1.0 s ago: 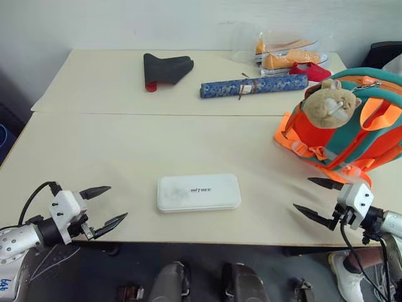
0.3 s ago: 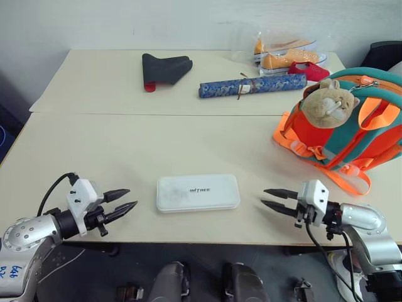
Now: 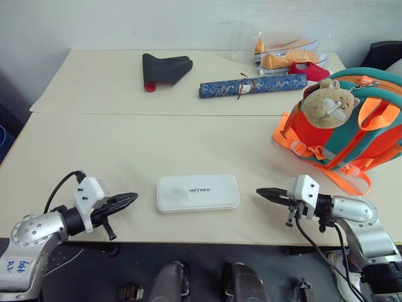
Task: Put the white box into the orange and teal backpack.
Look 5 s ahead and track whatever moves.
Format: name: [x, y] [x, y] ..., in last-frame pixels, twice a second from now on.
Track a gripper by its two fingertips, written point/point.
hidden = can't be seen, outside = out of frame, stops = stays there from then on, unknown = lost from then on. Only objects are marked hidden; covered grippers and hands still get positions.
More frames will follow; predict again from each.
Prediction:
white box: [199, 193] [201, 193] [208, 194] [209, 194] [206, 190] [209, 191] [210, 161] [197, 147] [160, 131] [122, 103] [197, 115]
orange and teal backpack: [349, 123] [349, 123] [349, 123] [349, 123] [349, 123] [349, 123] [349, 123] [343, 118] [312, 126] [261, 150] [269, 143]
tan plush keychain: [329, 105] [329, 105] [329, 105] [329, 105] [329, 105] [329, 105] [329, 105] [312, 93] [269, 108] [226, 158] [240, 149]
left gripper: [138, 194]/[138, 196] [160, 189]/[160, 191] [151, 193]/[159, 199] [172, 186]/[167, 193] [194, 183]/[184, 188] [199, 190]/[189, 192] [196, 171]/[188, 170] [185, 160]/[178, 158] [153, 144]/[147, 143] [117, 120]/[112, 123] [184, 131]/[176, 128]
right gripper: [256, 190]/[256, 191] [242, 193]/[242, 196] [259, 194]/[259, 195] [254, 198]/[254, 200] [247, 197]/[247, 199] [254, 203]/[254, 205] [351, 190]/[324, 200] [332, 146]/[307, 154] [284, 143]/[266, 151] [264, 182]/[249, 196] [270, 174]/[256, 186]

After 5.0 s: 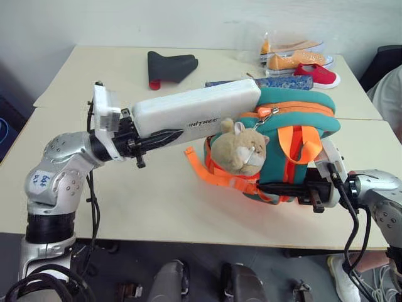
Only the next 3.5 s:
white box: [197, 115] [226, 133] hidden hidden hidden hidden hidden hidden
orange and teal backpack: [269, 143] [271, 143] [269, 141] [269, 140] [266, 140] [264, 137] [264, 143] [261, 139]
tan plush keychain: [240, 149] [239, 150] [234, 146] [229, 140] [227, 138] [175, 104] [186, 154] [180, 156]
left gripper: [184, 131]/[176, 128] [204, 144]/[202, 130] [199, 149]/[198, 126] [200, 163]/[202, 129] [222, 158]/[219, 126] [176, 106]/[168, 95] [183, 162]/[179, 152] [158, 180]/[148, 157]
right gripper: [270, 174]/[256, 186] [270, 172]/[256, 184] [265, 168]/[250, 179] [259, 164]/[242, 175] [257, 164]/[241, 175] [264, 162]/[250, 172] [274, 169]/[260, 182] [291, 174]/[277, 199]

